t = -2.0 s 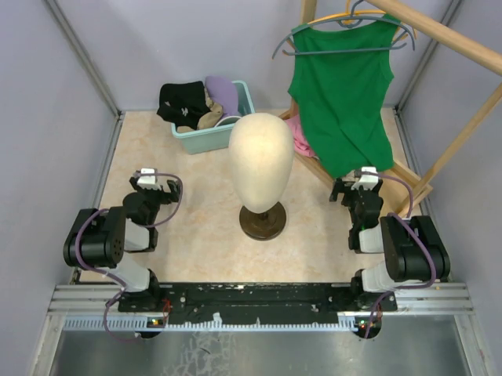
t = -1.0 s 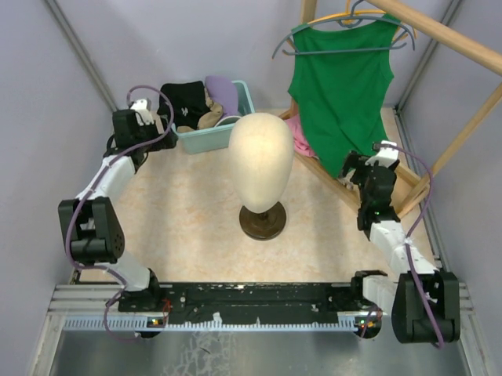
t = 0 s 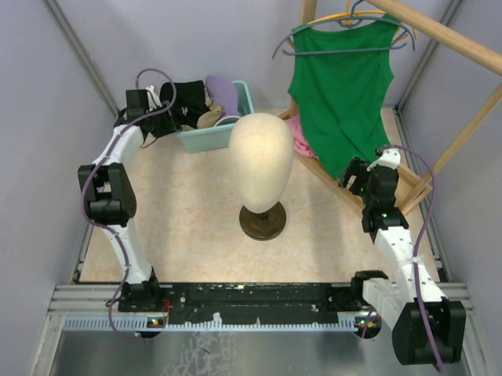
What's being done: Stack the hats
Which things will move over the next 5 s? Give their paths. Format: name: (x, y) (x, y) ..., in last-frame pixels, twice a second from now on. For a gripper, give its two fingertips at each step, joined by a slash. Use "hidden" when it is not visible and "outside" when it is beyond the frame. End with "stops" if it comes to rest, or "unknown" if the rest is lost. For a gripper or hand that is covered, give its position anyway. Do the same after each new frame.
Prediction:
tan baseball cap: (202, 114) (199, 115) (196, 117) (196, 117) (196, 117) (189, 120) (185, 122) stops
black hat: (184, 104) (180, 105) (177, 106) (177, 106) (176, 106) (171, 108) (167, 110) stops
purple cap: (223, 97) (220, 99) (218, 101) (218, 101) (218, 102) (212, 105) (208, 107) stops
teal plastic bin: (213, 118) (210, 119) (207, 121) (206, 121) (206, 121) (200, 123) (196, 125) stops
wooden clothes rack: (380, 110) (380, 110) (380, 110) (380, 110) (380, 110) (380, 110) (380, 109) (379, 105) (371, 99) (362, 92) (357, 89)
green tank top: (343, 94) (343, 94) (343, 94) (343, 94) (343, 94) (343, 94) (343, 94) (341, 92) (335, 87) stops
grey-blue hanger: (345, 34) (345, 34) (345, 34) (345, 34) (345, 34) (345, 34) (345, 34) (343, 33) (333, 32) (327, 34) (325, 38)
yellow hanger: (349, 25) (349, 25) (349, 25) (349, 25) (349, 25) (349, 25) (349, 25) (345, 25) (327, 28) (315, 34) (313, 38)
beige cloth: (353, 169) (353, 169) (353, 169) (353, 169) (353, 169) (353, 169) (353, 169) (356, 165) (360, 151) (362, 136) (361, 128)
robot's left gripper: (172, 131)/(181, 128) (159, 130)/(167, 128) (134, 142)/(142, 139) (141, 128)/(155, 122) (163, 132)/(172, 128) (160, 134)/(164, 133) (148, 135)/(161, 131) (146, 103)/(158, 99) (158, 107)/(169, 103) (170, 116)/(181, 113) (169, 117)/(181, 114)
robot's right gripper: (344, 171)/(367, 177) (347, 187)/(367, 195) (360, 204)/(372, 212) (359, 203)/(374, 214) (359, 203)/(374, 214) (361, 207)/(376, 217) (362, 215)/(377, 226) (377, 224)/(381, 227) (389, 206)/(392, 208) (390, 171)/(392, 173) (373, 160)/(375, 161)

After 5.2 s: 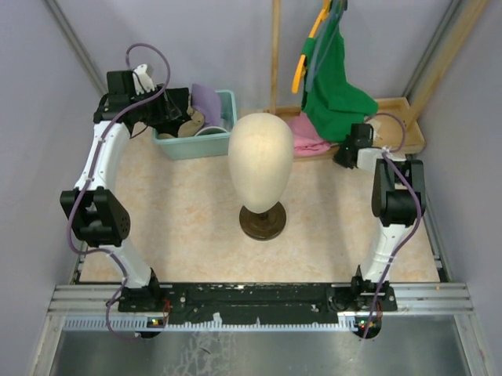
green tank top: (334, 85) (323, 69) (323, 72) (323, 74) (323, 75) (325, 73) (350, 78) (391, 88) (400, 91) (395, 91) (395, 92)
grey-blue hanger: (325, 41) (317, 27) (318, 28) (318, 29) (318, 30) (325, 32) (365, 38) (421, 45) (432, 48) (436, 46) (436, 45)
yellow hanger: (313, 39) (300, 24) (301, 25) (302, 26) (303, 27) (307, 27) (347, 33) (409, 44) (423, 47) stops
pink cloth: (309, 134) (300, 123) (300, 123) (300, 123) (300, 123) (300, 123) (304, 126) (310, 132) stops
beige cloth: (361, 128) (353, 122) (352, 122) (352, 122) (351, 122) (351, 122) (353, 125) (354, 128) stops
robot's left gripper: (168, 116)/(181, 113) (167, 115)/(180, 112) (167, 98)/(181, 95) (177, 85)/(190, 82) (176, 84)/(189, 82) (172, 80)/(186, 77) (173, 81)/(187, 79) (181, 85)/(193, 83) (183, 88)/(195, 86) (185, 97)/(197, 94) (186, 100)/(198, 97)
robot's right gripper: (335, 160)/(337, 160) (305, 149)/(305, 149) (311, 125)/(319, 132) (315, 16)/(325, 26) (296, 8)/(302, 19) (290, 10)/(291, 11) (334, 17)/(334, 17) (411, 30)/(411, 30) (441, 19)/(440, 31) (447, 47)/(453, 60) (414, 162)/(415, 167)

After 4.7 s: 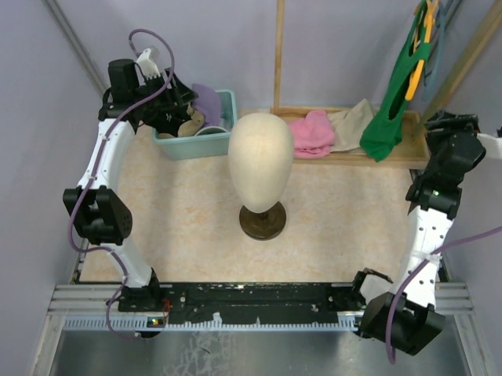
tan baseball cap: (184, 123) (184, 123) (184, 123) (184, 123) (184, 123) (184, 123) (185, 123) (186, 122) (188, 113) (195, 99) (199, 81)
wooden clothes rack: (363, 96) (363, 96) (362, 95) (358, 87) stops
green tank top: (395, 91) (395, 92) (394, 92) (388, 73) stops
grey-blue hanger: (436, 45) (436, 45) (435, 45) (410, 29) (411, 30) stops
yellow hanger: (421, 47) (418, 47) (416, 47) (394, 27) (397, 28) stops
pink cloth: (311, 136) (311, 136) (311, 134) (305, 121) stops
beige cloth: (351, 128) (351, 128) (351, 126) (345, 113) stops
robot's left gripper: (185, 97)/(198, 95) (186, 103)/(198, 101) (182, 107)/(196, 104) (174, 115)/(189, 109) (164, 93)/(179, 86) (179, 101)/(190, 93) (184, 108)/(196, 99) (195, 109)/(196, 108) (183, 92)/(183, 92) (186, 80)/(186, 80) (184, 64)/(184, 64)
robot's right gripper: (442, 110)/(448, 126) (374, 173)/(374, 173) (343, 165)/(343, 165) (339, 150)/(339, 150) (327, 136)/(336, 147) (321, 125)/(332, 132) (319, 122)/(331, 128) (320, 123)/(332, 129) (319, 123)/(331, 130) (315, 125)/(328, 131) (311, 123)/(324, 128)

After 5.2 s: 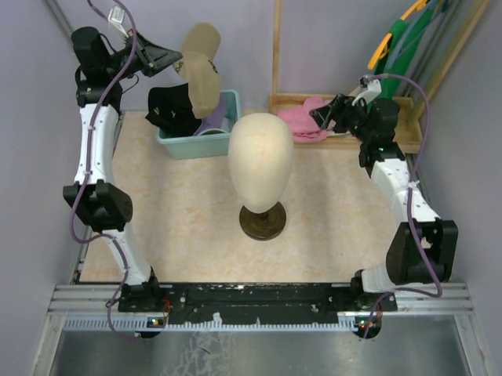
tan baseball cap: (200, 70) (205, 79) (211, 88) (213, 92) (213, 90) (219, 50) (240, 42) (266, 49) (291, 55) (304, 59) (303, 69)
robot's left gripper: (181, 55)/(181, 55) (180, 63)/(180, 63) (184, 65)/(184, 65) (186, 69)/(186, 69) (190, 67)/(190, 67) (176, 73)/(181, 62) (152, 93)/(171, 89) (192, 140)/(207, 141) (214, 190)/(225, 196) (235, 193)/(247, 202) (243, 203)/(255, 212)
robot's right gripper: (310, 112)/(326, 112) (302, 63)/(315, 41) (260, 75)/(262, 52) (245, 77)/(244, 53) (235, 75)/(235, 75) (238, 33)/(238, 33) (273, 13)/(273, 13) (330, 24)/(330, 24) (349, 38)/(348, 39) (358, 44)/(358, 44) (365, 50)/(365, 50)

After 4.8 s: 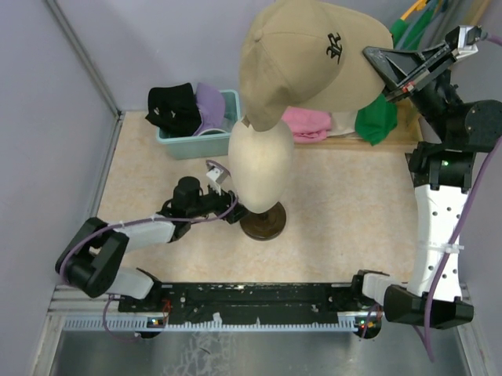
tan baseball cap: (310, 61) (290, 85) (264, 113) (268, 138) (271, 145) (268, 143) (270, 142) (274, 143) (275, 140) stops
mannequin head on stand: (261, 172) (261, 172) (261, 172) (260, 173) (259, 172) (258, 168) (259, 165) (261, 163) (262, 160) stops
robot's left gripper: (239, 200)/(251, 210) (243, 193)/(256, 203) (242, 194)/(256, 203) (243, 195)/(257, 204) (245, 196)/(258, 204) (248, 195)/(261, 202) (256, 181)/(269, 188) (240, 167)/(254, 172) (222, 151)/(237, 153) (205, 122)/(221, 122) (204, 123)/(217, 121)
robot's right gripper: (364, 49)/(364, 49) (351, 61)/(351, 62) (299, 102)/(299, 102) (309, 136)/(309, 137) (311, 153)/(311, 153) (304, 154)/(304, 154) (306, 134)/(306, 134) (313, 143)/(313, 143) (313, 137)/(313, 137) (316, 130)/(324, 138) (325, 133)/(335, 143)

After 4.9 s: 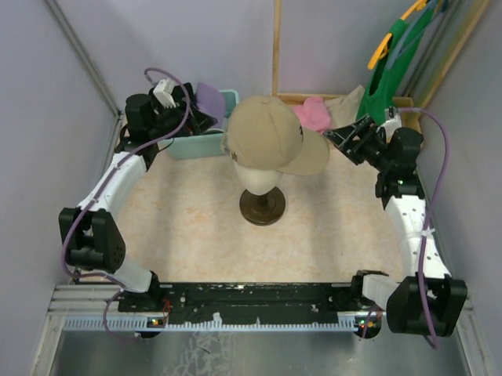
robot's left gripper: (202, 120)/(216, 120) (202, 126)/(212, 125) (217, 136)/(226, 134) (225, 137)/(234, 135) (231, 146)/(238, 145) (231, 148)/(240, 147) (219, 136)/(230, 133) (192, 129)/(205, 122) (163, 114)/(178, 102) (186, 96)/(200, 89) (206, 87)/(223, 79)
robot's right gripper: (325, 132)/(335, 142) (323, 130)/(330, 140) (319, 130)/(324, 140) (321, 133)/(322, 135) (321, 122)/(322, 124) (322, 119)/(322, 120) (322, 116)/(322, 117) (324, 110)/(324, 121) (333, 121)/(338, 134) (334, 123)/(339, 136) (334, 129)/(340, 142)

